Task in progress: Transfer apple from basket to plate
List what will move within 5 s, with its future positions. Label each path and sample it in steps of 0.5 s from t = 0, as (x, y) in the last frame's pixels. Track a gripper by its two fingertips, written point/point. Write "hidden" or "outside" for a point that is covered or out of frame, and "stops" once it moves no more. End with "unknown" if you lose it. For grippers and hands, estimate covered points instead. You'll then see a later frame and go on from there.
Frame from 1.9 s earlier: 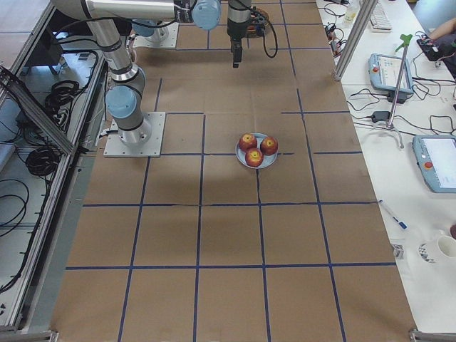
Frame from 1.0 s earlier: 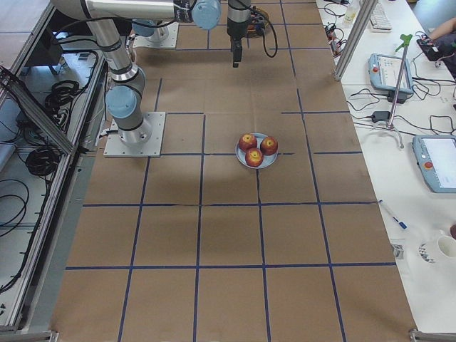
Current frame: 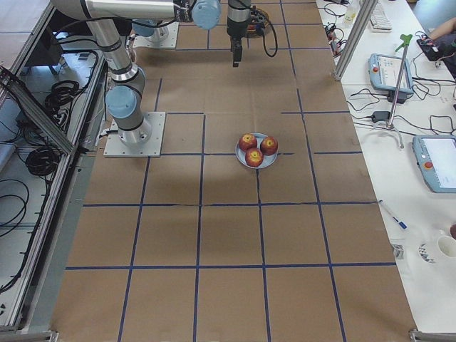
robot's left gripper: outside outside outside outside outside/(243, 1) outside/(247, 3) outside/(244, 4) (251, 4)/(249, 11) (259, 11)/(253, 18) (259, 17)/(252, 23) (255, 22)/(248, 28)

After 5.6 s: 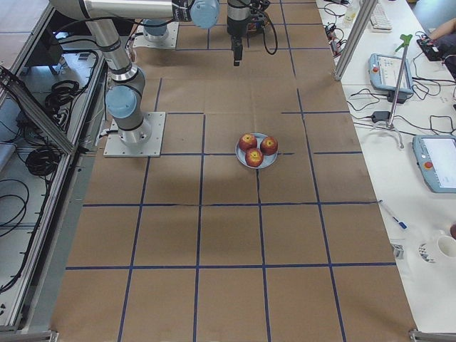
robot's left gripper: (254, 24)/(247, 30) (252, 24)/(247, 29) (255, 18)/(252, 22) (261, 20)/(258, 25) (263, 49)/(262, 55) (261, 66)/(260, 73) (259, 70)/(258, 77) (258, 72)/(256, 78) (258, 68)/(256, 78) (262, 45)/(260, 56) (259, 4)/(257, 13)

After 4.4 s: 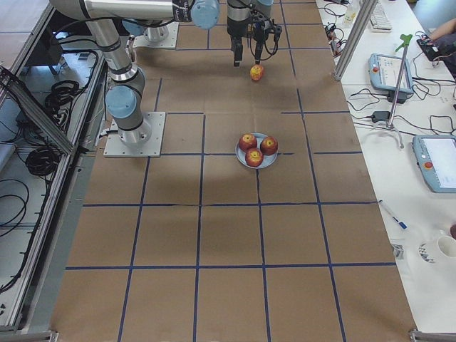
red-yellow apple: (256, 73) (256, 73) (256, 73) (256, 73) (256, 73) (256, 73) (256, 73) (257, 72) (258, 72) (260, 73) (263, 80)
robot's left gripper: (261, 54)/(259, 64) (261, 11)/(259, 21) outside outside/(248, 1) outside outside/(248, 0) stops
robot's right gripper: (234, 52)/(236, 66) (235, 52)/(237, 66) (240, 49)/(242, 63) (252, 38)/(254, 51) (256, 38)/(256, 49) (257, 47)/(257, 58) (259, 66)/(260, 76) (258, 71)/(259, 81) (257, 72)/(258, 81) (262, 68)/(263, 75) (264, 59)/(266, 66)

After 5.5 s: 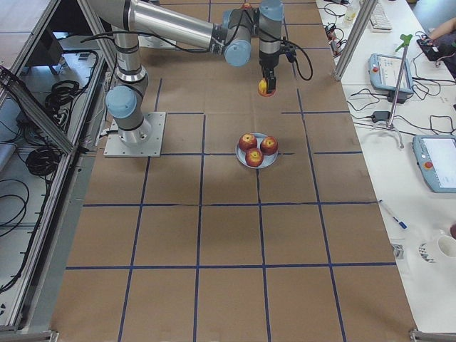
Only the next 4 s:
red-yellow apple: (266, 88) (263, 106) (259, 124) (257, 138) stops
robot's right gripper: (266, 87)/(269, 95) (256, 125)/(259, 135) (255, 137)/(257, 147) (256, 135)/(258, 145) (257, 136)/(259, 147) (260, 130)/(264, 147) (269, 106)/(275, 123) (261, 67)/(266, 83) (248, 50)/(252, 64)

